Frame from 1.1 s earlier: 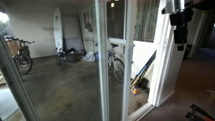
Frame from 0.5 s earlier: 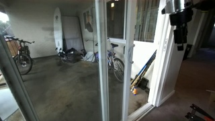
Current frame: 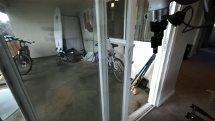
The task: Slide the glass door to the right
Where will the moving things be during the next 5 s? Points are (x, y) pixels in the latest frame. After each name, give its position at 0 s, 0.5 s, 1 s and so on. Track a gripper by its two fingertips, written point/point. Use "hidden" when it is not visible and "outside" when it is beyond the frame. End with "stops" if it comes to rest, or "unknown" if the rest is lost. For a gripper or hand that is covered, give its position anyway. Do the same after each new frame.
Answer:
white-framed sliding glass door: (70, 59) (70, 59) (70, 59) (70, 59) (70, 59) (70, 59) (70, 59) (70, 59) (70, 59) (72, 59) (77, 59)
gripper: (159, 46)/(155, 52) (141, 48)/(135, 53) (135, 45)/(128, 49) (135, 45)/(126, 47) (137, 45)/(128, 46) (139, 45)/(130, 46) (139, 46)/(129, 47) (139, 46)/(129, 47) (141, 48)/(131, 48) (143, 48)/(134, 47) (148, 47)/(139, 47)

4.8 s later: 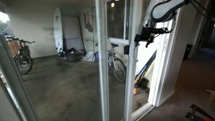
white-framed sliding glass door: (75, 59) (81, 59) (89, 59) (99, 58) (109, 58) (117, 58) (123, 57) (127, 57) stops
gripper: (146, 47)/(137, 47) (150, 47)/(142, 46) (155, 46)/(147, 45) (160, 45)/(152, 44) (165, 44)/(157, 43) (168, 44)/(160, 42) (171, 44)/(163, 42) (184, 44)/(177, 40) (194, 46)/(188, 42) (175, 45)/(171, 43) (170, 49)/(166, 48)

